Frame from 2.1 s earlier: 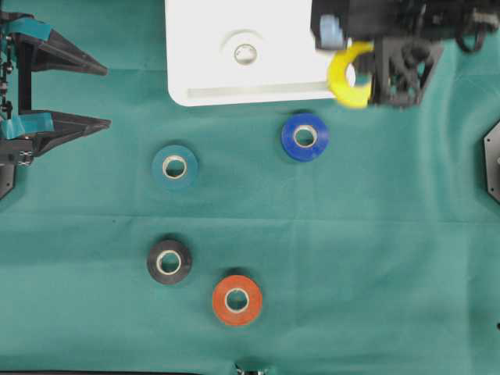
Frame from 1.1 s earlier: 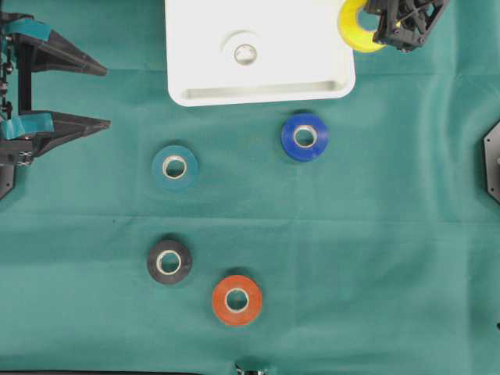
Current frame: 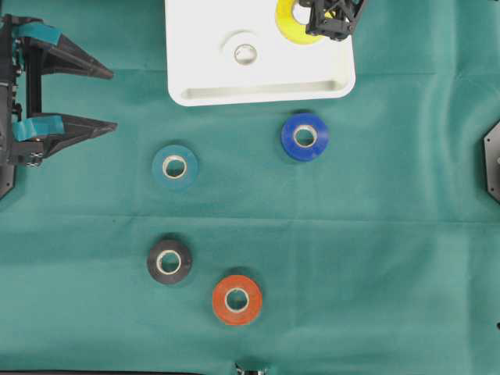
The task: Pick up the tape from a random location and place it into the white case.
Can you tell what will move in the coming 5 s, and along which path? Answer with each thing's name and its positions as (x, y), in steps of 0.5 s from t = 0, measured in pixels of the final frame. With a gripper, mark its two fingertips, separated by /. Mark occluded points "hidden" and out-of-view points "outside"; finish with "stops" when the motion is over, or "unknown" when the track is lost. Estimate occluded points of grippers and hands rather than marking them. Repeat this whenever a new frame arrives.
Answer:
yellow tape roll: (302, 17) (296, 23) (293, 30) (294, 39) (294, 45) (294, 49) stops
robot's right gripper: outside outside (286, 20)/(291, 2) (288, 32)/(293, 16) (290, 35)/(296, 19) (288, 46)/(300, 9) (291, 46)/(305, 2) (311, 9)/outside (311, 9)/outside (287, 97)/(295, 39) (277, 146)/(281, 85)

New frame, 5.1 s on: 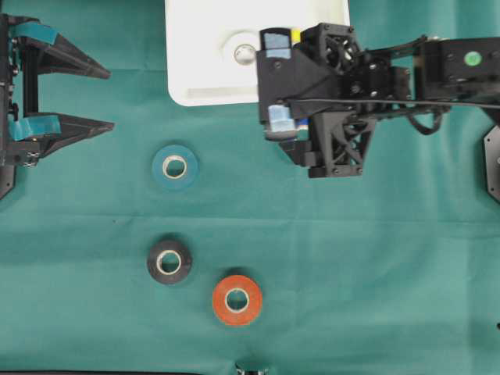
robot's left gripper: (111, 71)/(114, 134) (108, 69)/(111, 133) (107, 69)/(110, 133) (104, 69)/(107, 133) (108, 81)/(107, 147) (115, 154)/(91, 225) (117, 177)/(89, 248) (136, 182)/(107, 255) (179, 197)/(151, 271) (175, 198)/(150, 268) (170, 193)/(150, 259)
robot's right gripper: (279, 146)/(283, 85) (363, 133)/(368, 68) (414, 143)/(415, 80) (419, 146)/(419, 85) stops

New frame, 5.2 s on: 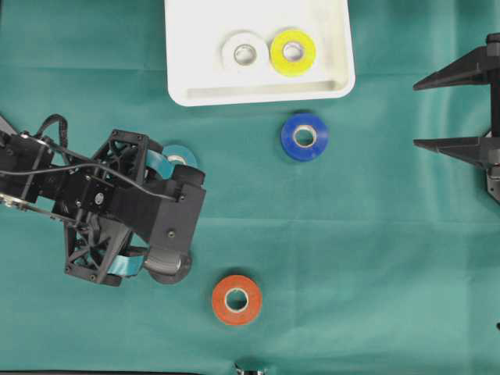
robot's left gripper: (166, 191)/(146, 256) (167, 190)/(147, 255) (172, 193)/(152, 256) (174, 198)/(157, 255) (181, 207)/(164, 260) (183, 214)/(167, 264) (184, 214)/(168, 263) (181, 237)/(177, 247) (179, 237)/(176, 246) (178, 237)/(175, 246) (176, 238)/(172, 248)

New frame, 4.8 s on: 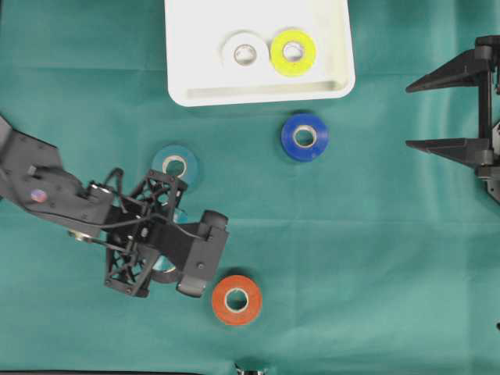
black tape roll: (163, 259) (155, 262) hidden hidden hidden (185, 159) (187, 106) (183, 59) (184, 52) (189, 52) (219, 46)
robot's left gripper: (175, 238)/(172, 248) (172, 236)/(167, 248) (160, 235)/(155, 248) (159, 235)/(154, 248) (160, 234)/(155, 247) (180, 169)/(178, 182) (191, 77)/(192, 89) (183, 28)/(185, 40) (185, 26)/(187, 38) (192, 28)/(194, 40) (220, 20)/(221, 32)

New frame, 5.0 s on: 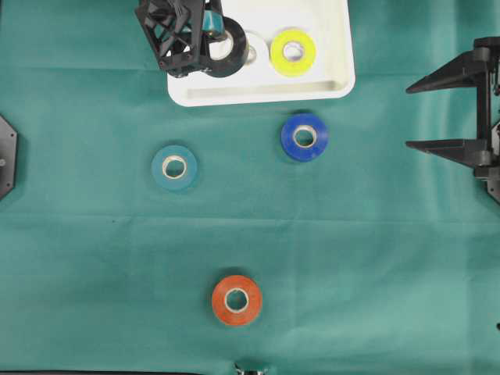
black tape roll: (219, 46) (214, 47) (212, 56) (211, 61) (208, 66) (206, 71) stops
robot's left gripper: (220, 20)/(221, 32) (215, 17)/(217, 29) (212, 36)/(214, 46) (211, 43)/(213, 52) (209, 41)/(211, 50) (208, 34)/(213, 58) (206, 22)/(216, 71) (209, 18)/(218, 71) outside/(221, 49) (210, 2)/(216, 65) (218, 81)/(217, 145)

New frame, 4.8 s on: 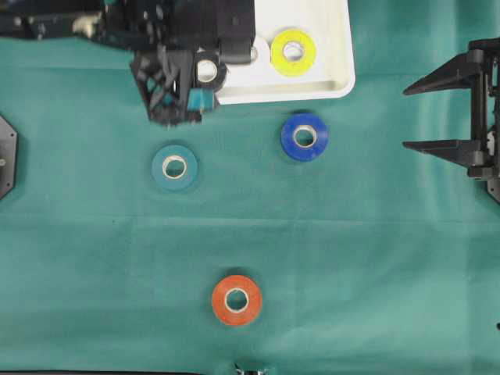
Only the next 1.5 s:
robot's left gripper: (214, 47)/(217, 110) (219, 94)/(216, 159) (199, 87)/(196, 154) (150, 73)/(146, 145)

